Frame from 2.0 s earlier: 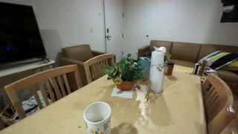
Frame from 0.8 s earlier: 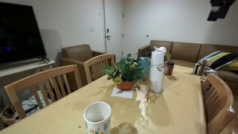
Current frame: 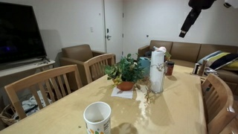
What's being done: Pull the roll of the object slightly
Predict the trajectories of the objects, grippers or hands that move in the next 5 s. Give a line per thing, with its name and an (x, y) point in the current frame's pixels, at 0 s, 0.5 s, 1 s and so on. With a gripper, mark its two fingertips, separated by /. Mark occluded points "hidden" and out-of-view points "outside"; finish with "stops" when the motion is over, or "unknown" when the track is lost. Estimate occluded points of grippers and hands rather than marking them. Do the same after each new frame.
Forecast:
gripper: (187, 27)/(181, 37) (191, 33)/(184, 41) (188, 37)/(182, 45) (188, 38)/(182, 46) (183, 31)/(180, 40) (174, 36)/(174, 46) (170, 40)/(172, 49) (162, 46)/(164, 55) (159, 49)/(161, 57) (162, 47)/(164, 55) (161, 48)/(164, 56)

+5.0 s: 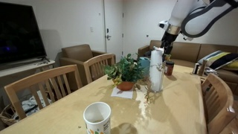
gripper: (161, 48)/(164, 56) (160, 51)/(163, 59) (160, 53)/(162, 60) (161, 56)/(161, 58) (161, 54)/(162, 58) (162, 51)/(164, 59) (160, 50)/(163, 58) (169, 50)/(170, 57) (180, 47)/(176, 54) (188, 42)/(182, 51) (192, 42)/(185, 51)

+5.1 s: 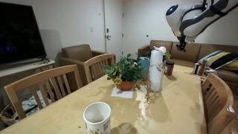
gripper: (192, 42)/(185, 51) (189, 47)/(179, 54) (183, 57)/(171, 59) (180, 59)/(167, 59) (175, 57)/(162, 56) (170, 56)/(158, 54) (170, 57)/(158, 56) (172, 59)/(160, 57) (172, 59)/(160, 57) (171, 59)/(159, 58) (167, 60)/(162, 60)

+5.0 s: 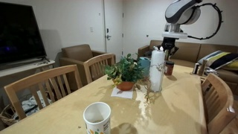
white paper towel roll: (157, 70) (157, 70) (158, 70) (159, 70) (160, 69) (161, 68) (163, 68) (165, 69) (166, 70) (164, 70) (162, 70)
gripper: (167, 60)/(162, 60) (165, 61)/(165, 61) (169, 60)/(168, 60) (174, 60)/(173, 59) (177, 58)/(176, 58) (181, 55)/(180, 55) (186, 55)/(186, 55) (193, 58)/(193, 58) (197, 59)/(196, 59) (201, 60)/(191, 59) (205, 56)/(191, 54)

